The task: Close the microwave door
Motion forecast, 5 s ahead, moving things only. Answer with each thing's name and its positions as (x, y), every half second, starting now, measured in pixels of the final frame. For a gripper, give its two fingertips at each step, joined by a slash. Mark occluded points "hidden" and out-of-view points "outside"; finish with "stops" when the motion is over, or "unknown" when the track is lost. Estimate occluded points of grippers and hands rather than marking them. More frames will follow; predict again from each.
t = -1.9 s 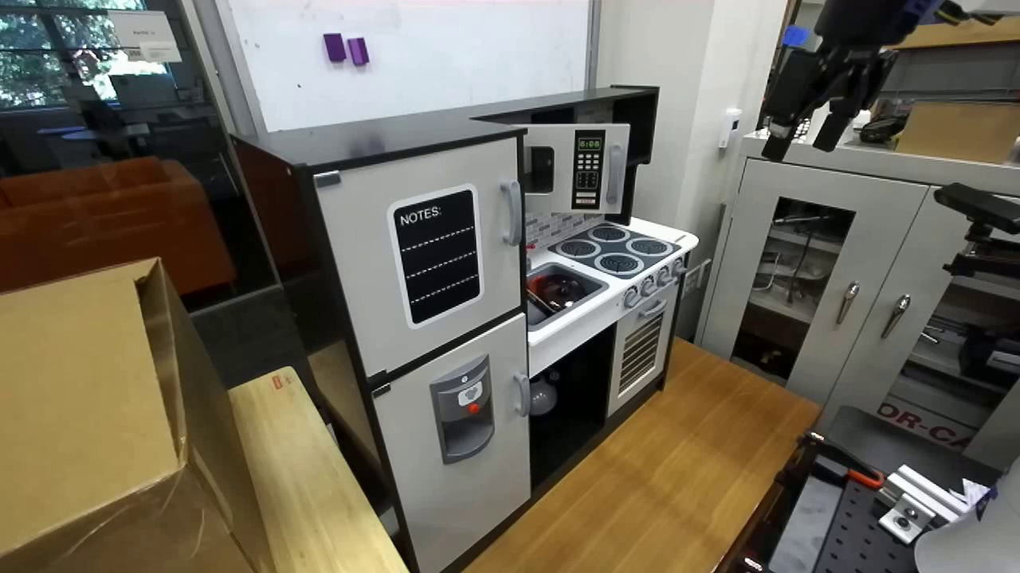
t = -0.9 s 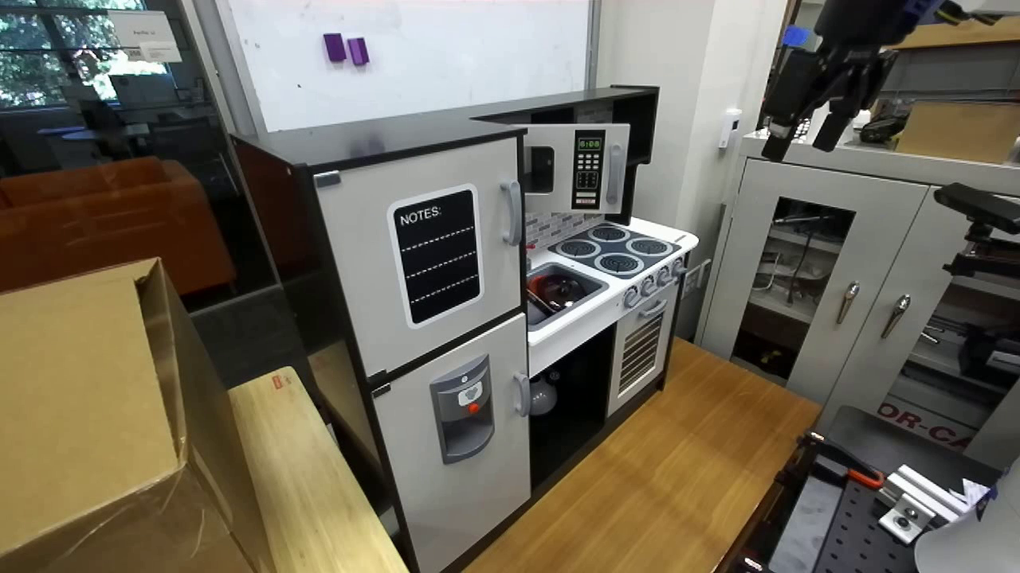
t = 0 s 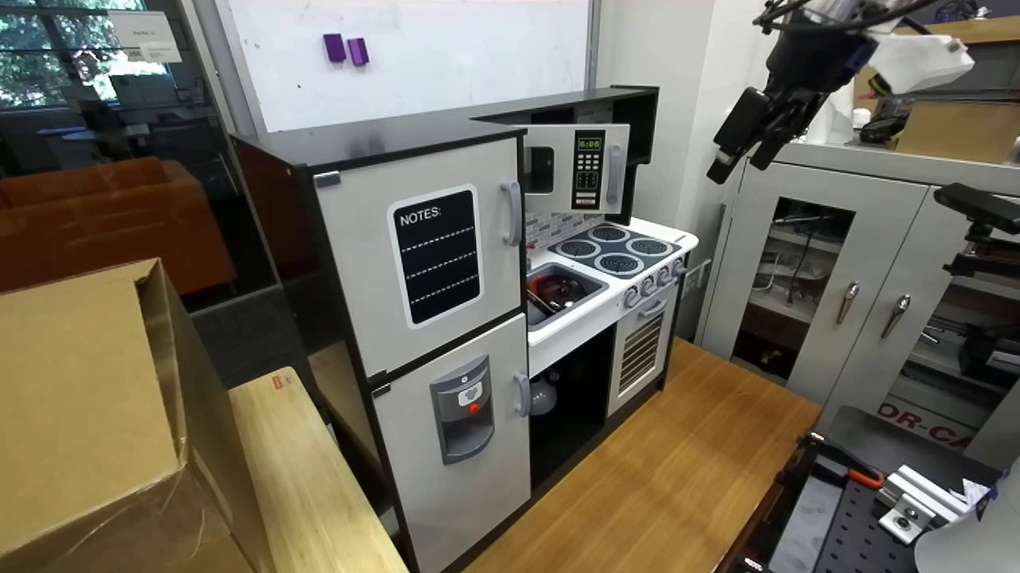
gripper: (754, 167)/(716, 180) (730, 170)/(692, 186) (731, 169)/(692, 185) (704, 144)/(665, 149) (688, 153)/(652, 154) (687, 153)/(651, 154) (687, 153)/(651, 153) (685, 152)/(650, 153) (656, 154)/(626, 159) (648, 164)/(619, 170) (638, 173)/(610, 175)

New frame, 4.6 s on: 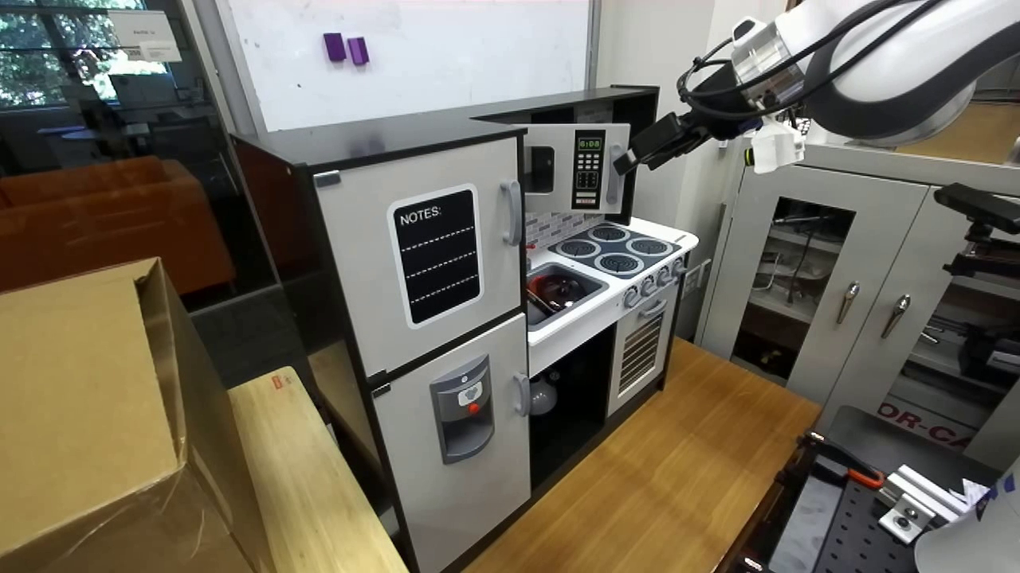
gripper: (647, 166)/(619, 171) (636, 174)/(609, 176) (634, 167)/(608, 167) (627, 175)/(602, 173) (618, 167)/(594, 165) (611, 170)/(588, 166) (609, 171)/(589, 168) (607, 171)/(600, 170) stops

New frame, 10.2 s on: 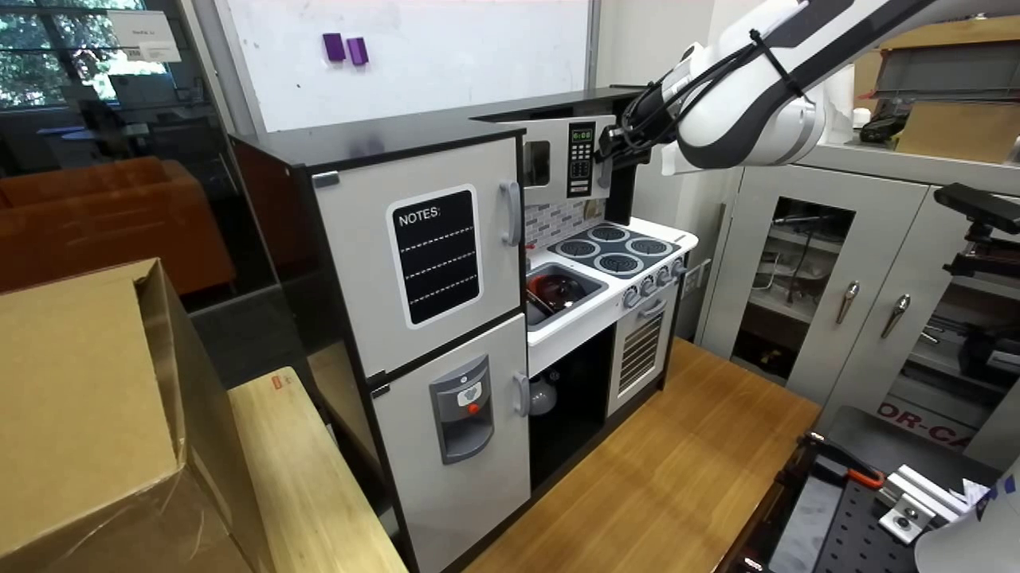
toy microwave door: (561, 159) (557, 158) (547, 154) (538, 152) (532, 152) (525, 153) (518, 154) stops
grey and black toy kitchen: (469, 298) (469, 298) (467, 298) (465, 298) (460, 300) (452, 301) (445, 302) stops
gripper: (605, 159)/(596, 160) (600, 156)/(592, 157) (581, 147)/(572, 148) (572, 144)/(563, 145) (566, 144)/(557, 145) (554, 144)/(547, 146) stops

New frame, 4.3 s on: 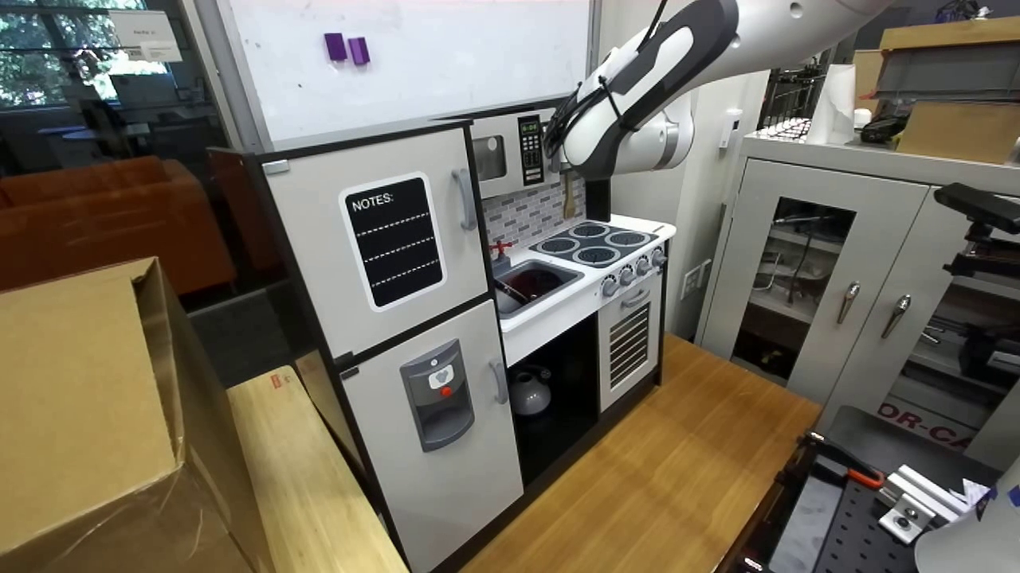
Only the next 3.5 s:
gripper: (554, 144)/(546, 146) (554, 144)/(546, 146) (554, 144)/(546, 146) (563, 144)/(540, 148) (567, 144)/(537, 149) (575, 150)/(539, 156) (594, 165)/(557, 172) (616, 176)/(578, 181)

